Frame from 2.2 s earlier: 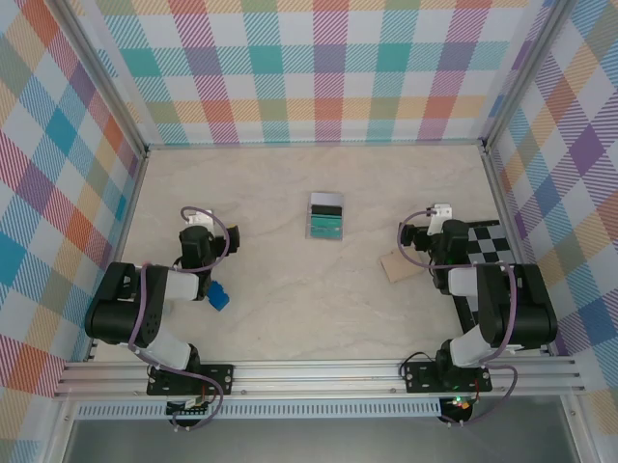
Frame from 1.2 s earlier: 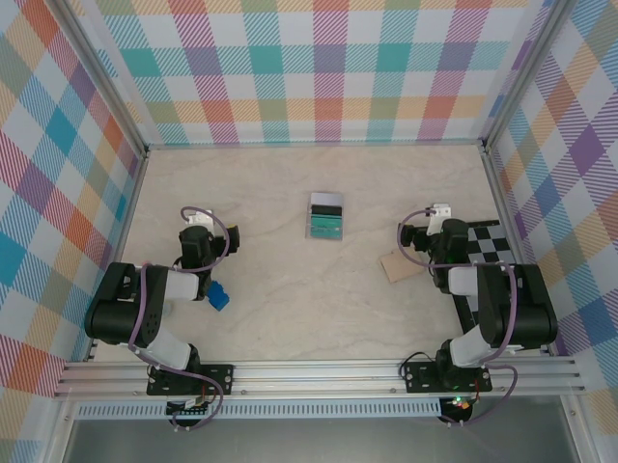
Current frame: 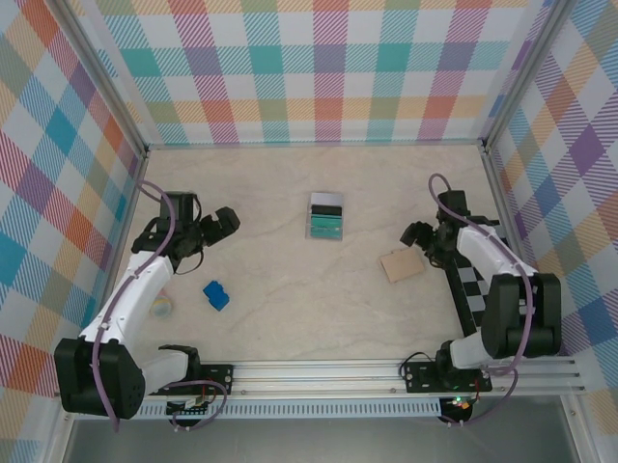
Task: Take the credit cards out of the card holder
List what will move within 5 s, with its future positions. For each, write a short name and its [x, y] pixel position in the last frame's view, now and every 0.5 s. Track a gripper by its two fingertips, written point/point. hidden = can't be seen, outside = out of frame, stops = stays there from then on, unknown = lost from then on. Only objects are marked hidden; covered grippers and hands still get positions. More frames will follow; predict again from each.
tan card holder: [402, 264] [391, 265] [338, 281] [331, 283] [331, 285] [330, 287] [308, 278] [277, 267] [271, 270] [272, 280] [272, 282]
robot's left gripper: [203, 237]/[232, 221] [213, 246]/[240, 229] [240, 257]/[265, 243] [277, 284]/[292, 275] [304, 290]/[312, 284] [308, 287]/[311, 285] [305, 282]/[305, 282] [258, 249]/[258, 249] [277, 261]/[277, 261] [293, 260]/[319, 262] [221, 277]/[252, 260]
robot's right gripper: [406, 242]/[430, 258] [392, 254]/[413, 263] [333, 268]/[354, 270] [326, 259]/[343, 260] [326, 267]/[340, 269] [325, 268]/[339, 270] [328, 258]/[345, 260] [343, 242]/[364, 246] [360, 243]/[380, 250] [363, 245]/[382, 252] [297, 265]/[316, 262]

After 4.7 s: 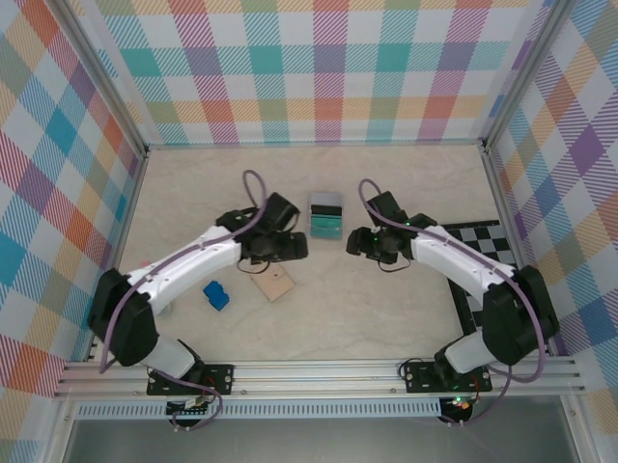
tan card holder: [272, 282] [272, 282] [273, 282] [312, 283] [316, 283] stops
robot's left gripper: [269, 254]/[300, 250] [217, 275]/[246, 257] [215, 281]/[242, 259] [243, 283]/[267, 263] [281, 285]/[293, 275] [296, 286]/[304, 279] [300, 284]/[307, 277] [305, 279]/[307, 278] stops
robot's right gripper: [352, 248]/[371, 253] [282, 270]/[300, 267] [274, 273]/[292, 267] [311, 274]/[330, 272] [313, 272]/[327, 272] [314, 275]/[327, 275] [315, 275]/[327, 275] [317, 274]/[329, 275] [315, 272]/[331, 272] [316, 275]/[328, 276] [328, 272]/[339, 273]

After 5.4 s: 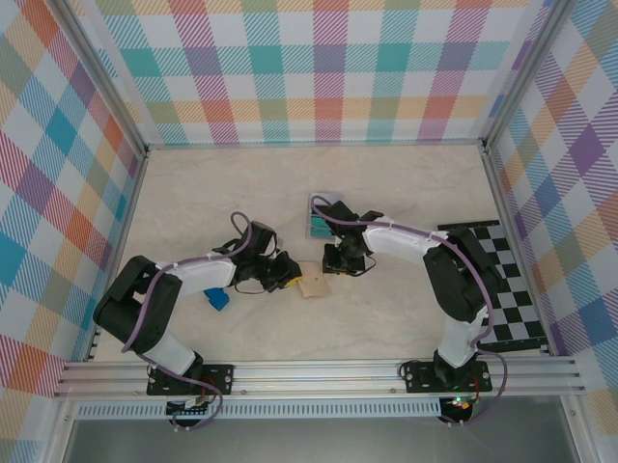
tan card holder: [313, 279] [309, 280] [300, 278] [289, 281] [296, 280] [303, 279] stops
robot's left gripper: [300, 279]/[302, 277] [275, 280]/[299, 267] [240, 260]/[271, 243] [231, 271]/[260, 252] [253, 273]/[277, 255] [278, 284]/[295, 270] [281, 288]/[298, 276] [284, 286]/[298, 276] [288, 279]/[301, 270] [308, 275]/[319, 268] [318, 278]/[329, 272]
robot's right gripper: [328, 271]/[337, 272] [329, 271]/[330, 271] [310, 262]/[312, 262] [300, 262]/[301, 262] [334, 268]/[335, 268] [339, 271]/[340, 271] [339, 272]/[340, 272] [338, 273]/[339, 273] [337, 273]/[338, 273] [336, 274]/[338, 274] [346, 267]/[358, 269]

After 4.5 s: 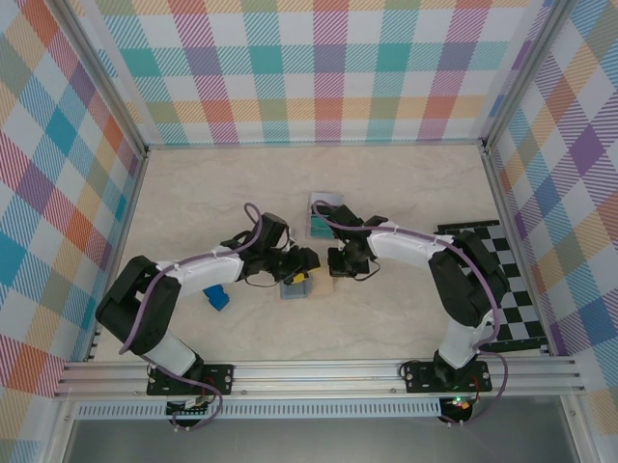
tan card holder: [306, 280] [306, 280] [307, 281] [307, 282] [307, 282] [307, 282] [307, 282] [307, 282] [307, 282] [289, 282] [281, 285]
robot's left gripper: [309, 275]/[320, 268] [318, 278]/[329, 272] [319, 280]/[325, 276] [320, 279]/[320, 279] [312, 278]/[312, 278] [279, 279]/[290, 273] [281, 282]/[292, 276] [288, 282]/[297, 277] [293, 281]/[297, 278] [280, 278]/[281, 278] [276, 281]/[286, 278]
robot's right gripper: [336, 274]/[338, 274] [346, 266]/[358, 269] [337, 266]/[341, 267] [328, 276]/[329, 276] [327, 276]/[328, 277] [327, 277]/[328, 277] [327, 277]/[328, 277] [327, 277]/[328, 277] [327, 277]/[328, 277] [318, 271]/[323, 272] [318, 261]/[325, 263]

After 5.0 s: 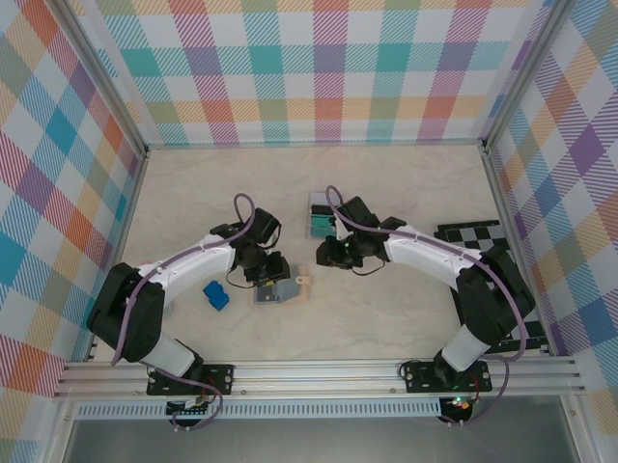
robot's left gripper: [276, 281]/[285, 278] [283, 279]/[292, 276] [259, 274]/[269, 271] [270, 282]/[275, 280] [269, 288]/[273, 286] [267, 291]/[270, 289] [268, 290]/[269, 289] [253, 284]/[257, 282] [223, 284]/[229, 280] [235, 279]/[243, 273] [268, 281]/[270, 279]
robot's right gripper: [318, 261]/[325, 263] [320, 262]/[326, 263] [312, 267]/[318, 267] [299, 281]/[304, 282] [298, 282]/[305, 283] [295, 282]/[302, 283] [291, 281]/[297, 282] [277, 279]/[283, 281] [260, 279]/[268, 281] [265, 280]/[275, 281] [287, 280]/[293, 281]

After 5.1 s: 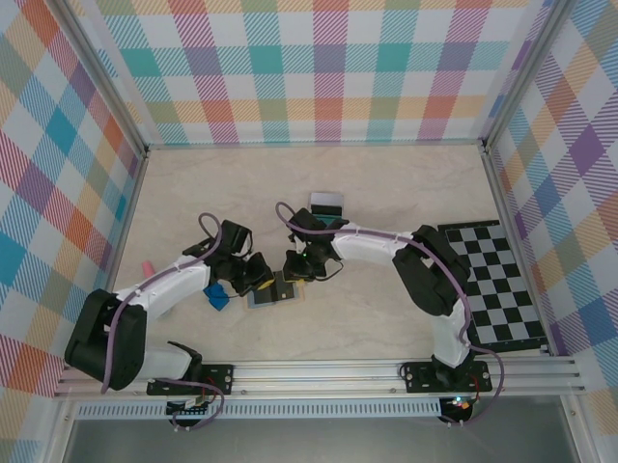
black credit card: [283, 285] [283, 285] [281, 285] [280, 285] [278, 285] [269, 286] [265, 266] [277, 238] [281, 227] [301, 219] [318, 197]
robot's left gripper: [271, 281]/[272, 280] [271, 287]/[274, 285] [270, 289]/[276, 284] [271, 289]/[276, 286] [271, 286]/[271, 286] [264, 288]/[264, 288] [254, 267]/[254, 267] [271, 234]/[271, 234] [273, 226]/[273, 226] [244, 247]/[264, 230] [224, 254]/[253, 237]
robot's right gripper: [287, 280]/[292, 280] [289, 283]/[293, 283] [289, 283]/[293, 283] [286, 283]/[290, 284] [287, 283]/[291, 283] [288, 282]/[291, 283] [284, 264]/[296, 267] [284, 224]/[296, 234] [283, 221]/[286, 224] [299, 216]/[299, 216] [323, 193]/[323, 193]

